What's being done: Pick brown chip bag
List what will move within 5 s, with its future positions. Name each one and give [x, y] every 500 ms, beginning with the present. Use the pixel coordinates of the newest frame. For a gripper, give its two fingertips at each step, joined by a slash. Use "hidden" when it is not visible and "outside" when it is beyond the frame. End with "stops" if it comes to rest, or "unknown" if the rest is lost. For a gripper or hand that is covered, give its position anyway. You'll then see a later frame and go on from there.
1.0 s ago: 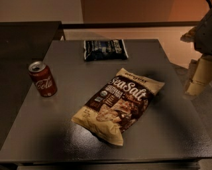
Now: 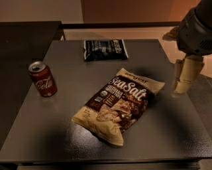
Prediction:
brown chip bag: [117, 106] [117, 106] [117, 106] [117, 106] [117, 106] [117, 106] [116, 105] [116, 103] [117, 100] [118, 94] [122, 82]
robot gripper: [176, 96]/[163, 38] [165, 98]/[147, 45] [154, 101]/[131, 51] [152, 104]/[129, 58] [150, 108]/[126, 65] [147, 110]/[124, 71] [140, 104]/[124, 77] [134, 97]/[125, 81] [131, 87]/[127, 78] [132, 77]/[127, 68] [134, 62]/[129, 54]

